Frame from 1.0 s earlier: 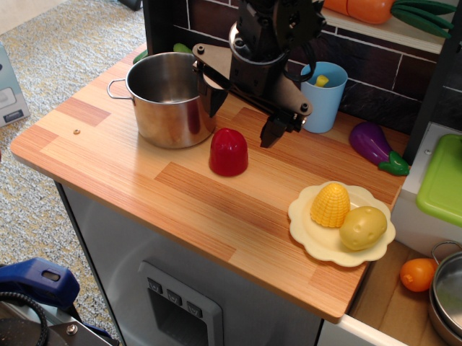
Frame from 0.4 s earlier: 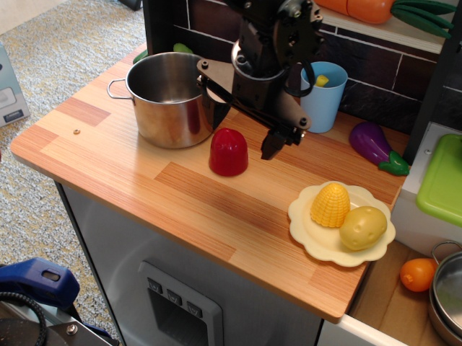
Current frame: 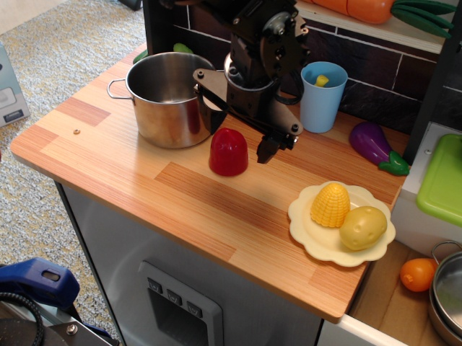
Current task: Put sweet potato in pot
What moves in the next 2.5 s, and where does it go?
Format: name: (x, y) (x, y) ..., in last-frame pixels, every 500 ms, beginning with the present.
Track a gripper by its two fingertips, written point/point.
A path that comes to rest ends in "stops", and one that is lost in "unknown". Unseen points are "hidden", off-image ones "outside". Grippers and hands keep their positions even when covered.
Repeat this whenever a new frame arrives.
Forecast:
red sweet potato: (229, 152) (231, 152) (235, 154) (241, 153) (250, 141) (209, 89)
black robot gripper: (212, 133)/(262, 162) (206, 146)/(253, 173) (210, 153)/(255, 177) (221, 153)/(262, 174) (227, 139)/(270, 163) (187, 86)/(228, 112)

